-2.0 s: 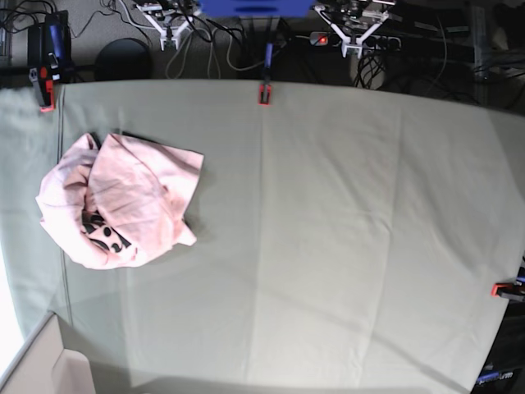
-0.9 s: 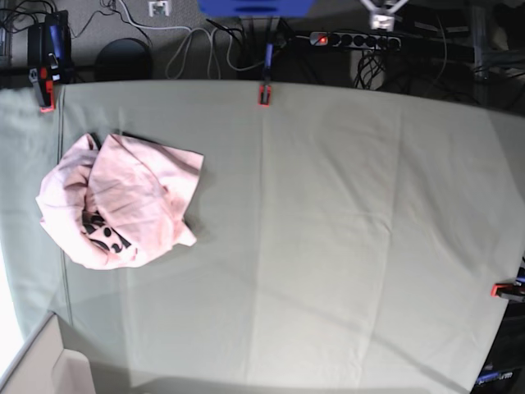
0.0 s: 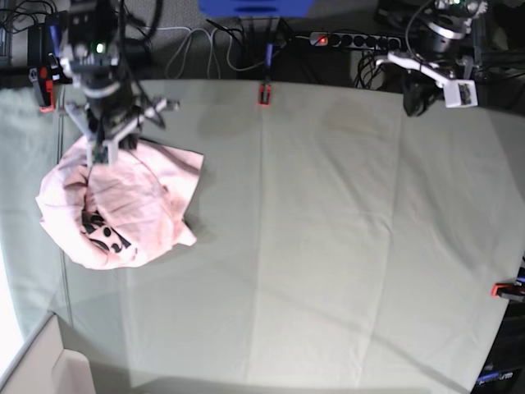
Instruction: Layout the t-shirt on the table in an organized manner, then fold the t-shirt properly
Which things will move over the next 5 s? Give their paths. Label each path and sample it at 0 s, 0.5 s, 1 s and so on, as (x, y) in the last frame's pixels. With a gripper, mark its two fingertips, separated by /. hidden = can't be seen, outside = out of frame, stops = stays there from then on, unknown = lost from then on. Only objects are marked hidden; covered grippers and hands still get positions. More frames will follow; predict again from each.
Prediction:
pink t-shirt: (117, 201) (117, 201) (118, 201) (142, 198) (180, 190) (190, 182) (194, 179) (207, 184) (246, 198) (285, 212) (326, 211)
robot's left gripper: (415, 112)/(408, 112) (416, 118)/(377, 119) (407, 134)/(367, 134) (406, 150)/(366, 150) (396, 151)/(357, 150) (375, 166)/(335, 164) (332, 208)/(292, 204) (292, 189)/(284, 188) (343, 243)/(341, 243) (426, 281)/(425, 281) (487, 249)/(473, 260)
robot's right gripper: (133, 147)/(124, 147) (129, 152)/(102, 150) (123, 149)/(116, 149) (184, 197)/(182, 197) (301, 151)/(293, 156) (247, 154)/(222, 165) (165, 161)/(140, 165) (160, 161)/(135, 165) stops

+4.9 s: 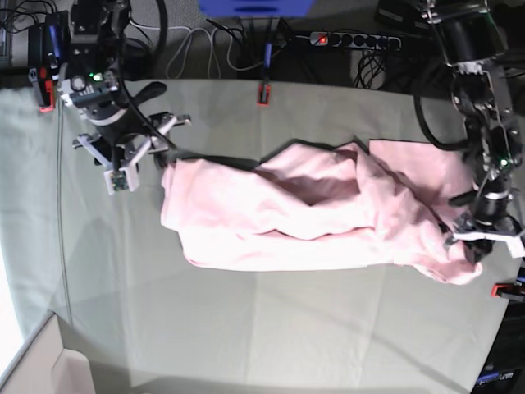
pink t-shirt: (326, 211) (326, 212) (328, 212) (328, 214) (330, 214) (333, 214) (336, 214) (336, 214) (334, 233) (314, 273) (266, 315)
robot's left gripper: (481, 256)/(474, 261) (458, 225)/(442, 237) (401, 219)/(383, 227) (394, 222)/(393, 222) (410, 303)/(409, 304) (423, 273)/(422, 273) (466, 190)/(466, 191) (469, 196)/(469, 197) (454, 282)/(453, 283) outside outside
robot's right gripper: (162, 163)/(137, 167) (162, 162)/(137, 166) (162, 162)/(137, 166) (164, 163)/(139, 166) (166, 166)/(142, 170) (177, 176)/(150, 181) (216, 181)/(183, 191) (218, 178)/(199, 183) (206, 222)/(204, 223) (136, 359)/(133, 359) outside

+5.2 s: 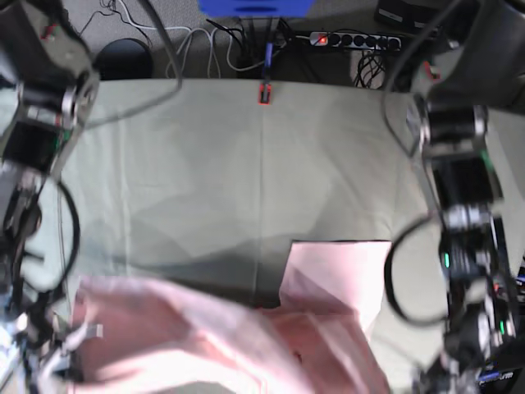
pink t-shirt: (246, 332) (287, 289) (312, 236) (308, 226) (305, 220) (305, 220) (304, 220) (311, 222) stops
robot's left gripper: outside (429, 268)/(428, 268) (480, 175)/(480, 176) (462, 139)/(459, 159) (457, 231)/(450, 253) (407, 235)/(390, 254) (412, 241)/(412, 241) (457, 280)/(457, 280) (473, 248)/(454, 269) (487, 189)/(468, 209) (445, 145)/(425, 165)
robot's right gripper: (77, 374)/(75, 374) (114, 266)/(112, 267) (112, 280)/(109, 281) (128, 226)/(115, 230) (130, 213)/(113, 219) (122, 210)/(89, 219) (125, 210)/(92, 219) (133, 220)/(100, 229) (189, 250)/(159, 264) (237, 277)/(211, 287) (192, 267)/(165, 271)

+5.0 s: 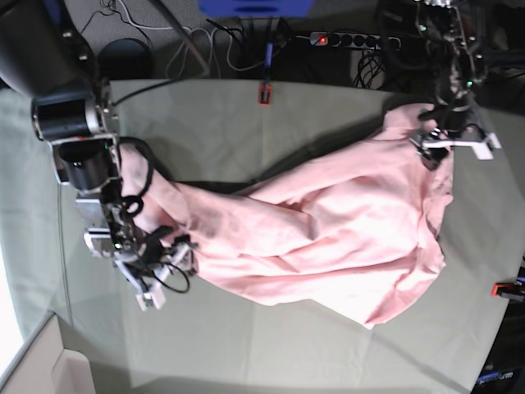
pink t-shirt: (312, 222) (309, 230) (302, 230) (296, 222) (298, 223) (299, 223) (299, 223) (331, 223) (371, 222) (391, 212) (406, 207)
robot's left gripper: (449, 146)/(430, 166) (436, 195)/(434, 196) (440, 302)/(439, 303) (404, 372)/(390, 382) (450, 289)/(433, 306) (372, 208)/(356, 224) (339, 225)/(324, 237) (390, 233)/(388, 234) (452, 206)/(450, 207) (492, 191)/(490, 192) (497, 193)/(495, 194)
robot's right gripper: (193, 269)/(167, 274) (186, 254)/(176, 255) (219, 214)/(217, 215) (314, 156)/(307, 164) (241, 208)/(217, 225) (210, 217)/(185, 232) (205, 199)/(181, 215) (213, 221)/(188, 237) (312, 208)/(290, 226) (320, 244)/(296, 258) (297, 238)/(272, 247)

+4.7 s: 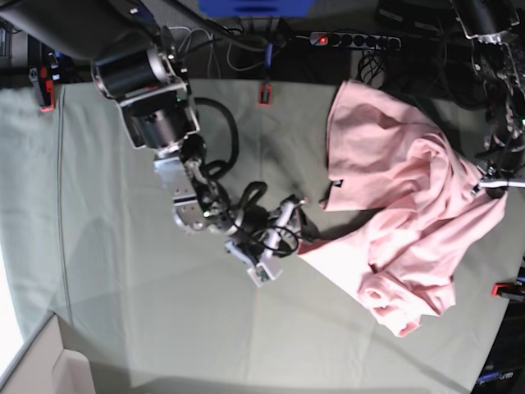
pink t-shirt: (403, 208) (408, 206) (411, 205) (412, 203) (413, 203) (413, 203) (411, 204) (410, 204) (412, 204) (411, 204) (389, 217)
robot's left gripper: (495, 193)/(493, 195) (504, 191)/(502, 193) (501, 180)/(500, 181) (500, 168)/(498, 170) (499, 165)/(497, 167) (499, 166)/(498, 168) (480, 190)/(478, 192) (511, 191)/(480, 219) (377, 237)/(331, 246) (343, 242)/(304, 242) (282, 264)/(280, 263)
robot's right gripper: (311, 235)/(287, 248) (300, 234)/(275, 242) (309, 239)/(284, 246) (310, 244)/(284, 252) (323, 229)/(310, 236) (315, 245)/(314, 246) (237, 255)/(236, 255) (246, 239)/(226, 245) (174, 216)/(153, 222) (157, 202)/(136, 205) (125, 204)/(105, 206)

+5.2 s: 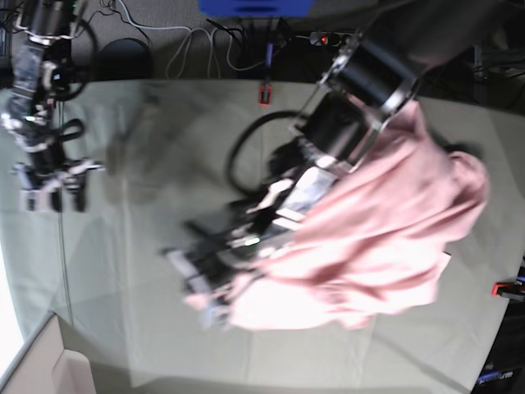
pink t-shirt: (361, 232) (316, 229) (299, 227) (299, 227) (299, 227) (299, 227) (291, 224) (254, 210) (220, 198) (212, 195) (212, 195)
robot's left gripper: (196, 286)/(194, 286) (119, 292)/(93, 277) (318, 276)/(298, 276) (465, 193)/(452, 204) (458, 183)/(446, 194) (447, 211)/(447, 211) (461, 239)/(460, 239) (441, 317)/(441, 318) (394, 232)/(381, 244) (392, 204)/(369, 212) (368, 207)/(344, 210)
robot's right gripper: (81, 207)/(61, 206) (33, 191)/(15, 186) (51, 192)/(33, 186) (93, 200)/(73, 198) (93, 206)/(74, 204) (129, 227)/(107, 224) (135, 218)/(134, 218) (49, 181)/(47, 181) (43, 163)/(31, 159) (54, 171)/(34, 165) (60, 171)/(40, 166)

